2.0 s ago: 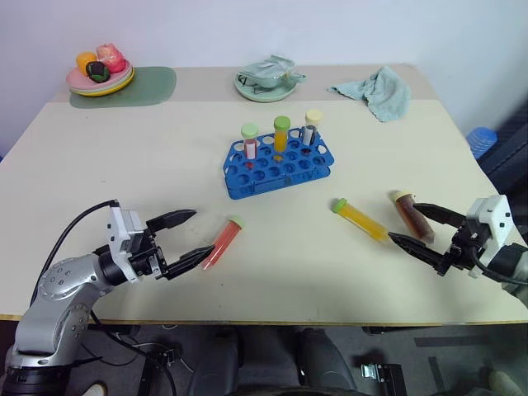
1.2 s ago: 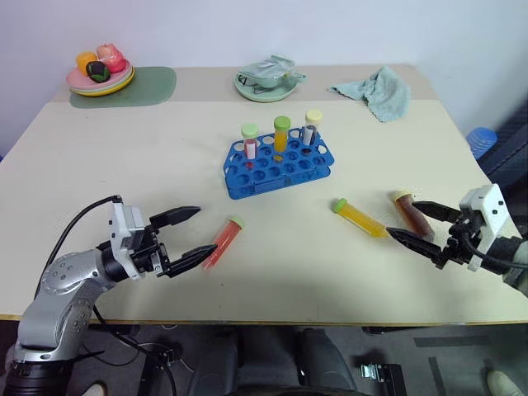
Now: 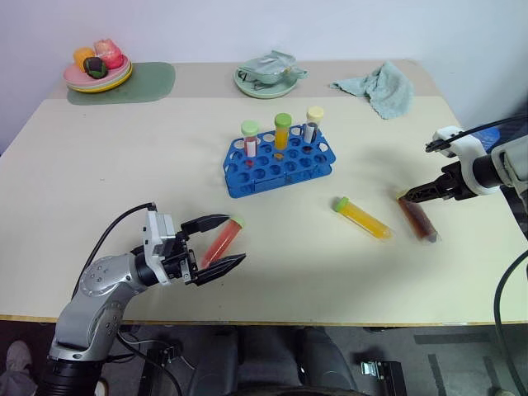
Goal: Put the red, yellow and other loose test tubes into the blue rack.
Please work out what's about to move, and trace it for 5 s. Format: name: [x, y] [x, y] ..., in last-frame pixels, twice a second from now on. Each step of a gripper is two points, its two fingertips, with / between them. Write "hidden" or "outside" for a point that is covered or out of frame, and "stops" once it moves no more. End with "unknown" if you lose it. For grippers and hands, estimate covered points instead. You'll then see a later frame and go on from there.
brown test tube with cream cap: [417, 216] [417, 216] [416, 216] [416, 216] [416, 216] [413, 214] [411, 212] [384, 179] [340, 125] [323, 125] [309, 134]
yellow test tube with green cap: [363, 219] [362, 219] [361, 218] [361, 218] [361, 218] [359, 216] [358, 215] [356, 215] [356, 215] [352, 216] [351, 219]
left gripper: [229, 217]/[246, 255] [229, 219]/[246, 256] [228, 220]/[245, 258] [228, 227]/[240, 271] [229, 228]/[239, 273] [229, 228]/[239, 274] [229, 226]/[240, 271] [220, 216]/[234, 258] [205, 203]/[224, 238] [188, 195]/[210, 224] [183, 181]/[211, 208]
right gripper: [403, 197]/[424, 189] [394, 197]/[414, 186] [397, 200]/[419, 189] [393, 209]/[415, 195] [393, 210]/[414, 196] [396, 210]/[414, 198] [396, 208]/[413, 197] [372, 173]/[390, 165] [332, 116]/[352, 113] [316, 117]/[337, 116] [300, 128]/[321, 125]

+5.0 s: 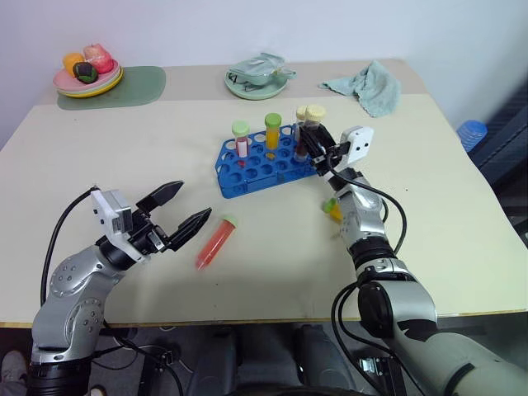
brown test tube with cream cap: [309, 134] [318, 128] [319, 134] [319, 134] [318, 137] [316, 147] [316, 152] [318, 149] stops
yellow test tube with green cap: [351, 219] [352, 217] [352, 219] [353, 219] [351, 220] [347, 224] [349, 223] [355, 215] [360, 210] stops
left gripper: [183, 181]/[211, 208] [186, 177]/[214, 204] [186, 178]/[215, 205] [187, 180]/[215, 207] [189, 182]/[216, 211] [189, 183]/[216, 211] [190, 183]/[217, 211] [197, 187]/[223, 216] [217, 198]/[236, 234] [231, 208]/[244, 247] [233, 210]/[246, 250]
right gripper: [300, 128]/[321, 125] [310, 121]/[331, 119] [310, 127]/[331, 125] [311, 127]/[332, 125] [310, 131]/[331, 128] [307, 143]/[327, 138] [304, 139]/[330, 129] [311, 129]/[335, 116] [321, 162]/[341, 147] [336, 203]/[350, 185] [337, 214]/[350, 197]

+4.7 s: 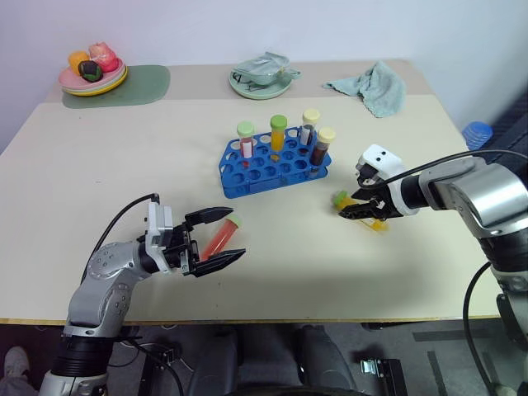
yellow test tube with green cap: [361, 211] [358, 213] [355, 215] [352, 217] [336, 203] [282, 131] [284, 133] [285, 134] [284, 142] [283, 149] [282, 157]
left gripper: [233, 210]/[246, 250] [233, 210]/[246, 250] [233, 210]/[247, 250] [232, 210]/[248, 250] [228, 207]/[245, 246] [210, 199]/[230, 232] [195, 190]/[219, 219] [179, 181]/[208, 205] [181, 179]/[211, 204] [184, 180]/[213, 205] [186, 181]/[214, 205]
right gripper: [338, 214]/[351, 196] [336, 215]/[349, 198] [335, 216]/[347, 200] [332, 217]/[345, 202] [316, 200]/[331, 186] [269, 115]/[292, 108] [274, 117]/[296, 114] [279, 119]/[299, 120] [275, 129]/[297, 127] [273, 140]/[295, 133] [271, 151]/[294, 140]

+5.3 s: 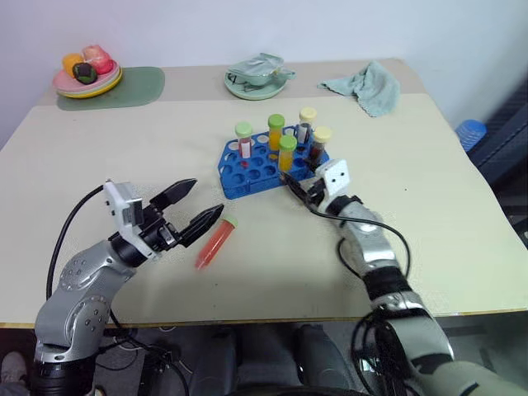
brown test tube with cream cap: [318, 148] [321, 149] [321, 149] [324, 149] [326, 149] stops
yellow test tube with green cap: [286, 157] [290, 157] [289, 157] [291, 157] [294, 157] stops
red test tube with light green cap: [216, 243] [218, 242] [218, 242] [219, 241] [220, 240] [218, 237] [215, 233] [233, 200] [239, 132] [266, 148] [270, 150]
left gripper: [196, 180]/[224, 205] [198, 183]/[230, 200] [216, 202]/[238, 224] [219, 206]/[237, 227] [222, 210]/[235, 229] [224, 215]/[236, 233] [218, 214]/[229, 225] [231, 179]/[248, 190] [229, 115]/[252, 119] [258, 137]/[279, 142] [262, 139]/[283, 145]
right gripper: [281, 172]/[306, 161] [326, 208]/[337, 183] [342, 236]/[344, 205] [336, 240]/[339, 209] [330, 245]/[335, 212] [325, 248]/[331, 215] [323, 247]/[329, 213] [326, 238]/[332, 205] [328, 224]/[337, 194] [336, 219]/[347, 190] [343, 221]/[355, 194]

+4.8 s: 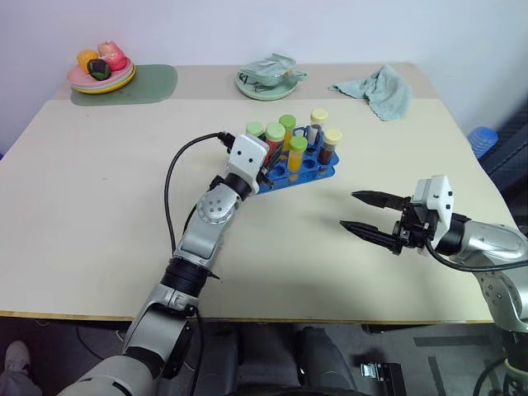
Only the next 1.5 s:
red test tube with light green cap: [271, 148] [269, 152] [266, 162] [264, 167]
left gripper: [263, 138]/[284, 144] [260, 142]/[281, 148] [257, 147]/[288, 162] [254, 148]/[290, 167]
right gripper: [339, 222]/[351, 194] [349, 220]/[362, 194] [352, 219]/[366, 193] [352, 217]/[366, 191]

